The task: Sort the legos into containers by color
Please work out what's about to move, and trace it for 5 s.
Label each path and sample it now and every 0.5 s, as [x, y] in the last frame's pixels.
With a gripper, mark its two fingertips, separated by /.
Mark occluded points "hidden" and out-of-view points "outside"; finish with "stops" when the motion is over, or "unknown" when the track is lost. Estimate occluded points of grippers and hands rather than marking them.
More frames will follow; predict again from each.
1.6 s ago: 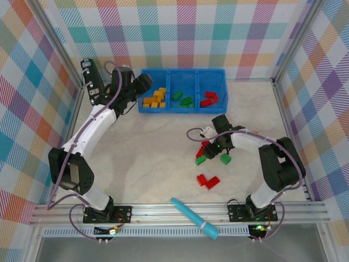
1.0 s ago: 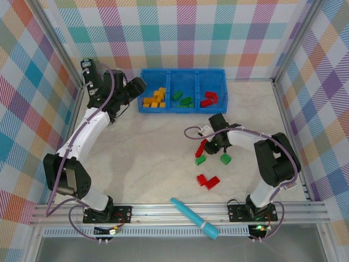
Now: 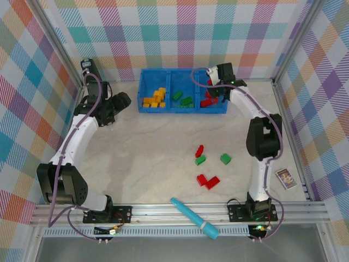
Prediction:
red lego brick: [212, 83] [211, 88] [211, 91] [211, 91] [211, 91] [211, 91] [211, 91] [211, 91] hidden [211, 91] hidden
robot's left gripper: [116, 108]/[126, 100] [114, 110]/[125, 102] [116, 110]/[127, 102] [121, 111]/[131, 104] [118, 110]/[129, 102] [118, 111]/[129, 103] [118, 111]/[128, 103] [113, 113]/[126, 106] [111, 119]/[124, 112] [109, 122]/[123, 116] [109, 122]/[123, 115]
robot's right gripper: [212, 90]/[216, 87] [207, 87]/[216, 84] [221, 116]/[235, 113] [222, 157]/[240, 160] [221, 155]/[237, 162] [221, 156]/[235, 162] [224, 158]/[232, 162] [219, 122]/[227, 123] [187, 83]/[195, 80] [179, 92]/[185, 88] [178, 92]/[189, 85]

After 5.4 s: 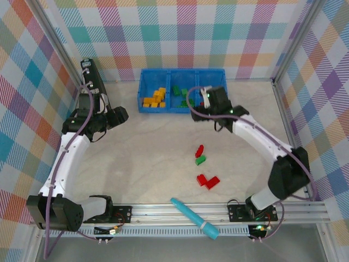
green lego brick: [201, 160] [201, 160] [201, 160] [200, 154] [200, 144] hidden [182, 102] stops
red lego brick: [200, 151] [200, 151] [200, 151] hidden [200, 151] [200, 151] [200, 151] [200, 151] [200, 151] [201, 150] [213, 112]
robot's left gripper: [111, 122]/[124, 115] [120, 119]/[133, 114] [120, 119]/[133, 114] [120, 119]/[133, 114] [120, 119]/[134, 115] [119, 119]/[133, 114] [119, 120]/[133, 115] [122, 120]/[136, 116] [126, 120]/[140, 116] [126, 119]/[140, 115] [129, 122]/[143, 117]
robot's right gripper: [194, 112]/[209, 108] [200, 156]/[213, 161] [196, 158]/[207, 164] [200, 161]/[204, 163] [187, 106]/[191, 106] [183, 98]/[187, 97] [184, 100]/[192, 98] [201, 129]/[215, 132] [194, 145]/[206, 151] [199, 148]/[203, 150] [212, 116]/[216, 116]

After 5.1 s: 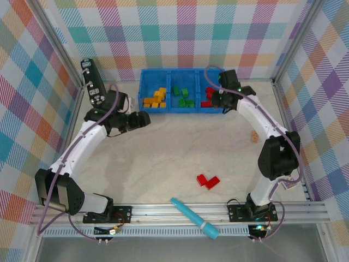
red lego brick: [216, 103] [210, 97] [206, 99] stops
robot's left gripper: [135, 126]/[148, 122] [159, 146]/[173, 142] [161, 139]/[175, 135] [151, 129]/[166, 127] [143, 97]/[161, 96] [137, 104]/[156, 106] [136, 104]/[156, 106] [134, 105]/[153, 107] [130, 106]/[150, 110] [133, 105]/[152, 108] [129, 106]/[148, 109]
robot's right gripper: [215, 102]/[219, 102] [208, 94]/[212, 94] [207, 94]/[217, 93] [200, 161]/[211, 157] [198, 185]/[211, 180] [194, 181]/[206, 176] [199, 175]/[204, 173] [202, 98]/[208, 97] [202, 83]/[207, 83] [202, 83]/[211, 84] [213, 108]/[226, 111]

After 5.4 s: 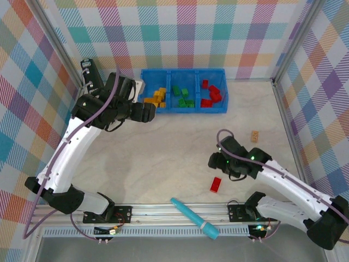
red lego brick: [215, 185] [215, 185] [216, 177] [220, 140] [222, 104] [214, 89] [210, 90] [206, 92] stops
robot's left gripper: [131, 106]/[150, 110] [130, 107]/[150, 110] [133, 107]/[152, 111] [133, 107]/[152, 111] [125, 106]/[145, 109] [123, 106]/[143, 109] [124, 108]/[144, 111] [119, 112]/[140, 115] [99, 129]/[119, 126] [103, 125]/[122, 121] [110, 136]/[128, 133]
robot's right gripper: [213, 163]/[227, 168] [211, 177]/[226, 183] [212, 182]/[223, 187] [216, 176]/[222, 178] [219, 95]/[226, 96] [212, 79]/[217, 78] [209, 85]/[216, 84] [206, 80]/[218, 79] [216, 95]/[235, 92] [232, 134]/[253, 133] [238, 144]/[258, 146]

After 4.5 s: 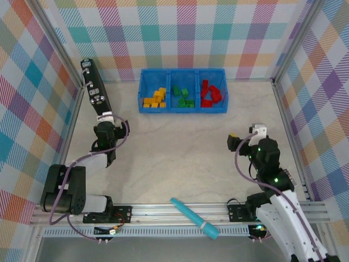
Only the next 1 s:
robot's left gripper: [103, 125]/[122, 121] [110, 135]/[128, 133] [110, 130]/[128, 128]
robot's right gripper: [232, 134]/[253, 133] [238, 144]/[258, 146] [231, 143]/[250, 141]

